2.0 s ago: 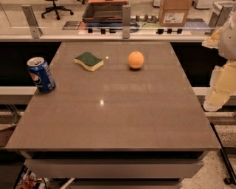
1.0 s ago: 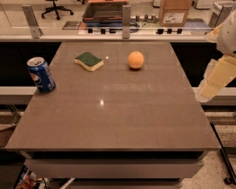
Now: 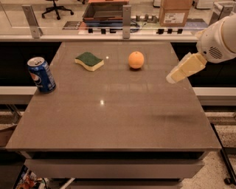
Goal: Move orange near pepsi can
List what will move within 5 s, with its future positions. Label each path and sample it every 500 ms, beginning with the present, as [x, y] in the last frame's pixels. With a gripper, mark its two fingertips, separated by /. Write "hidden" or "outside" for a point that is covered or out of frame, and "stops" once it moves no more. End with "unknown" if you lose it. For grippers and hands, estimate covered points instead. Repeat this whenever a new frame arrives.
robot gripper: [170, 80]/[197, 35] [158, 76]/[188, 39] [147, 71]/[175, 41] [139, 68]/[165, 42] [138, 69]/[163, 43] [132, 70]/[155, 47] [127, 70]/[147, 51] [124, 68]/[140, 53] [124, 67]/[136, 54] [124, 65]/[132, 56] [123, 64]/[130, 56]

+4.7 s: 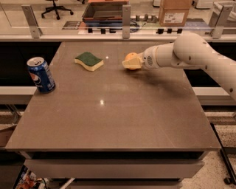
orange: [132, 61] [130, 61] [129, 60] [124, 60] [112, 59] [98, 66] [85, 72] [74, 77] [71, 81] [69, 84] [69, 84]
robot gripper: [124, 64]/[131, 56] [122, 64]/[129, 56] [120, 63]/[127, 56] [115, 63]/[122, 55] [104, 63]/[111, 55] [89, 70]/[96, 61] [75, 78]/[81, 67] [65, 84]/[71, 72] [61, 88]/[67, 76] [60, 91]/[66, 79] [59, 91]/[65, 79]

